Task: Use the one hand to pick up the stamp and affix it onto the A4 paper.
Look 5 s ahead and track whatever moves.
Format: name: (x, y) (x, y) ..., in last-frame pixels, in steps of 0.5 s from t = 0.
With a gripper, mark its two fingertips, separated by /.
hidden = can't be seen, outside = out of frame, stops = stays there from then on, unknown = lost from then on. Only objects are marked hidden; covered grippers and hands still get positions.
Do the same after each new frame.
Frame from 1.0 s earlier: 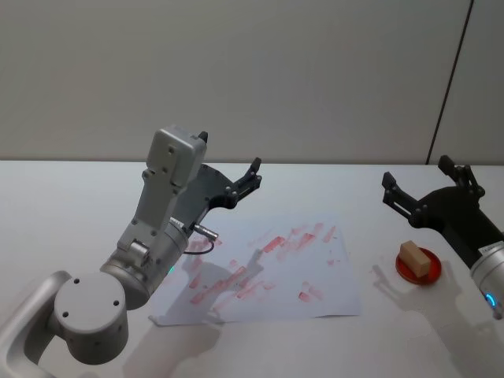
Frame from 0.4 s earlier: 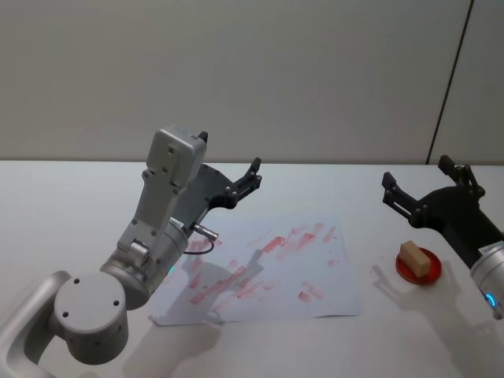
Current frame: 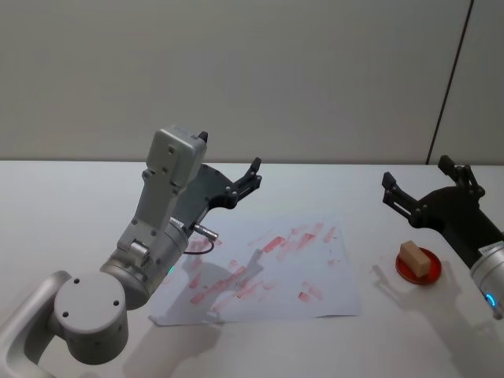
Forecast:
wooden block stamp: (414, 259) (414, 259) (414, 259) (414, 259) (414, 259) (414, 259) (415, 259) (414, 257) (413, 255) (397, 252) (371, 249)
robot's right gripper: (394, 179)/(448, 163) (397, 181)/(450, 165) (424, 219)/(477, 199) (423, 262)/(474, 238) (417, 272)/(464, 248) (406, 273)/(451, 249) (402, 271)/(440, 251) (410, 266)/(428, 256) (413, 263)/(424, 258) (406, 241)/(417, 235) (385, 221)/(396, 215)

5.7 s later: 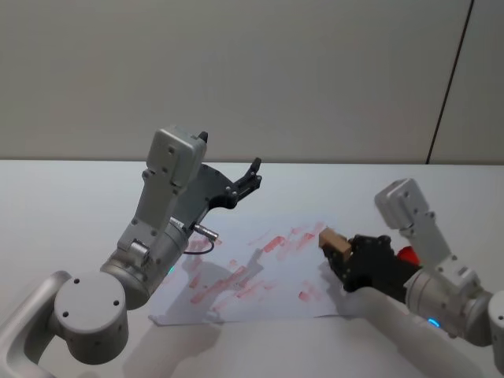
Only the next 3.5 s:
wooden block stamp: (335, 245) (323, 271) (317, 269) (323, 233) (366, 210) (390, 217) (407, 231) (417, 239)
robot's right gripper: (333, 251)/(342, 244) (323, 280)/(331, 272) (316, 277)/(324, 269) (319, 242)/(328, 235) (363, 211)/(374, 206) (406, 226)/(416, 221) (416, 238)/(427, 233) (413, 247)/(425, 241)

